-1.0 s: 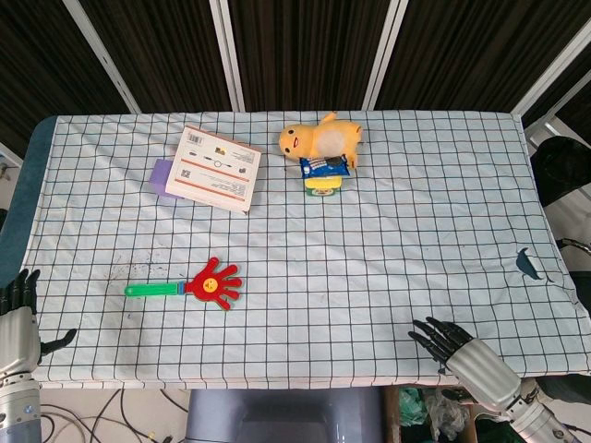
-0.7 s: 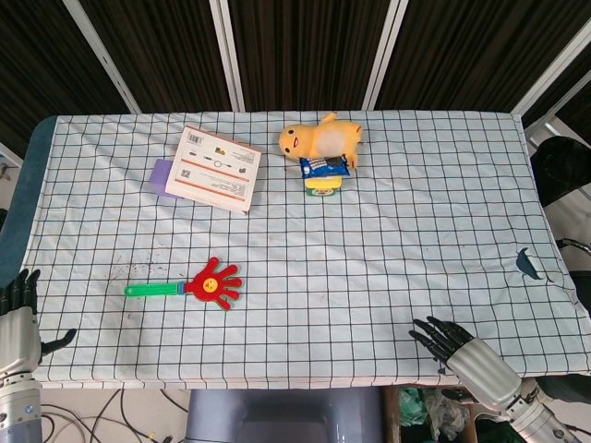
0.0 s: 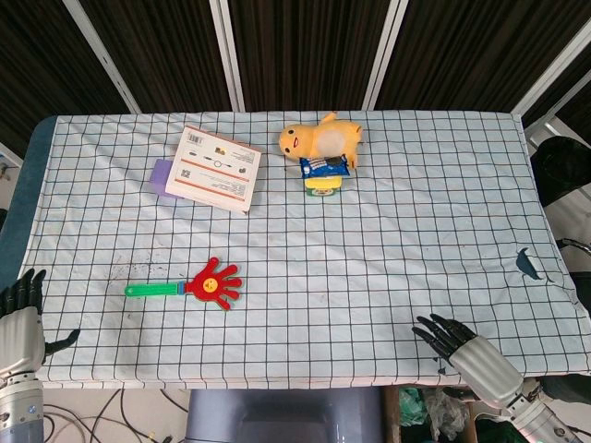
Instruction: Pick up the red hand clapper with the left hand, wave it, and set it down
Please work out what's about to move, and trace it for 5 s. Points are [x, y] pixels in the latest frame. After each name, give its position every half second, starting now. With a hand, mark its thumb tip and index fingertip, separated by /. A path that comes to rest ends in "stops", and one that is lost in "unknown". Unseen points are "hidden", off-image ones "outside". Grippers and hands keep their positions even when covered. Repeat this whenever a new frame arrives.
red hand clapper with green handle: [189, 287] [189, 287] [189, 287] [189, 287] [189, 287] [190, 287] [191, 285] [197, 278] [207, 263] [212, 262] [218, 263]
left robot hand: [78, 330]/[45, 270] [102, 326]/[80, 263] [132, 303]/[132, 257] [153, 298]/[155, 268] [168, 296]/[170, 275] [178, 297]/[181, 278] [179, 296]/[183, 279] [186, 287]/[188, 273] [198, 276]/[197, 260] [203, 273]/[207, 257] [207, 275]/[212, 257]
right robot hand: [443, 389]/[413, 329] [451, 366]/[433, 305] [455, 352]/[453, 287] stops

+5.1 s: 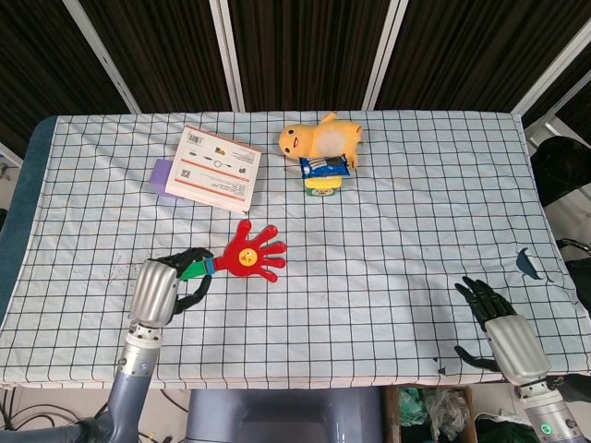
red hand clapper with green handle: [220, 263] [198, 256] [163, 249] [206, 265] [200, 273] [173, 256] [192, 260] [180, 261] [164, 267] [220, 273] [221, 276]
left robot hand: [208, 276]/[212, 257] [187, 269]/[191, 249] [154, 261]/[158, 243] [194, 277]/[200, 258] [187, 283]/[194, 264] [164, 269]/[169, 249] [181, 273]/[186, 253] [171, 274]/[175, 254] [156, 280]/[161, 259] [207, 285]/[213, 266] [210, 285]/[218, 268]

